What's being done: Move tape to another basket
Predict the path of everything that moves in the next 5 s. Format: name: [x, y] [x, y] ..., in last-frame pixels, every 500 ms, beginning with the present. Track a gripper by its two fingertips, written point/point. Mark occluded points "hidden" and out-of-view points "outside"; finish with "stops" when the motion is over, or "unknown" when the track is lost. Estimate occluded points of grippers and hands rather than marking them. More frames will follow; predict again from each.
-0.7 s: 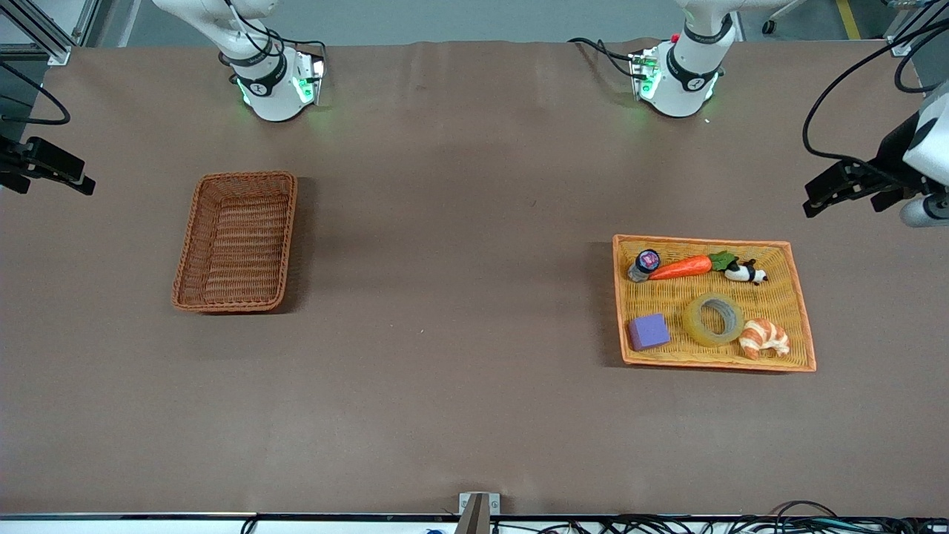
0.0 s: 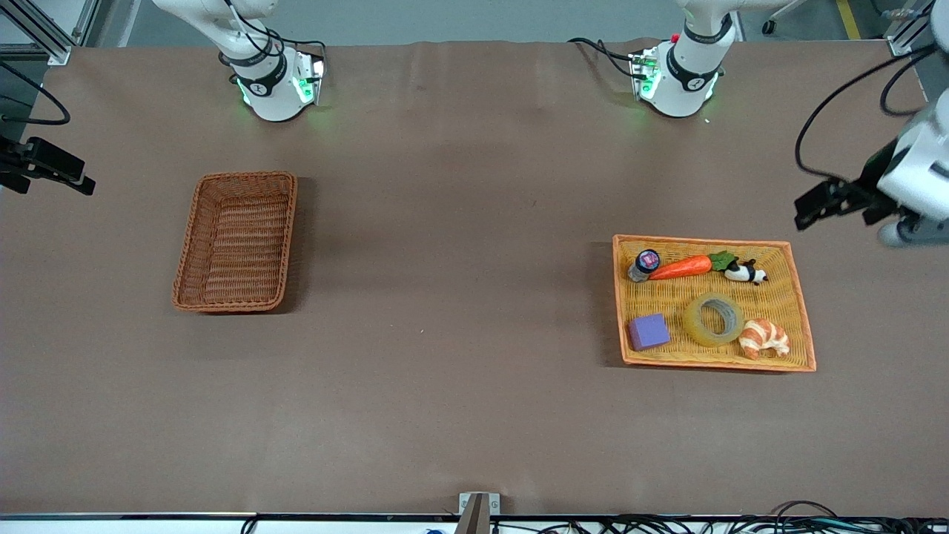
yellowish tape roll: [713, 319] [713, 319] [713, 319] [713, 319] [713, 319] [721, 324] [636, 301] [530, 283] [467, 276] [453, 276] [453, 276]
robot's left gripper: [800, 225]/[862, 221] [752, 295]/[801, 290] [739, 313]/[778, 306] [726, 322]/[758, 314] [724, 320]/[741, 316] [739, 324]/[748, 322] [670, 300]/[680, 299] [545, 284]/[554, 283] [478, 275]/[487, 275] [464, 277]/[479, 277] [502, 312]/[547, 310]
robot's right gripper: [31, 188]/[91, 189] [31, 188]/[91, 190] [31, 188]/[91, 190] [31, 188]/[91, 190] [31, 188]/[91, 190] [31, 188]/[91, 190] [31, 188]/[91, 190] [31, 189]/[91, 190] [34, 195]/[93, 196] [50, 210]/[107, 210] [133, 255]/[186, 247]

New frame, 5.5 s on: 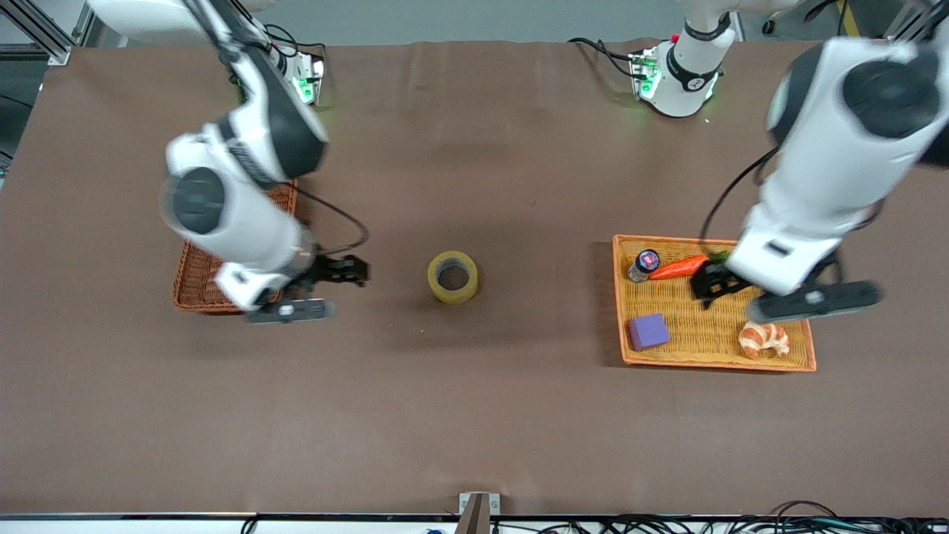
yellowish tape roll: [452, 276] [452, 276] [452, 276] [452, 276] [443, 277] [342, 267] [238, 258] [220, 248] [231, 241] [240, 243] [242, 246]
robot's left gripper: [707, 302]/[770, 294] [825, 229]/[897, 224] [823, 200]/[890, 197] [814, 189]/[879, 186] [809, 191]/[873, 188] [807, 196]/[872, 193] [803, 198]/[867, 196] [795, 200]/[859, 199] stops
robot's right gripper: [313, 286]/[360, 282] [405, 286]/[445, 281] [412, 282]/[450, 274] [418, 286]/[446, 281] [424, 282]/[433, 282] [327, 267]/[338, 267] [199, 265]/[210, 263] [200, 257]/[209, 254] [211, 252]/[219, 249] [214, 253]/[230, 247] [148, 267]/[191, 254]

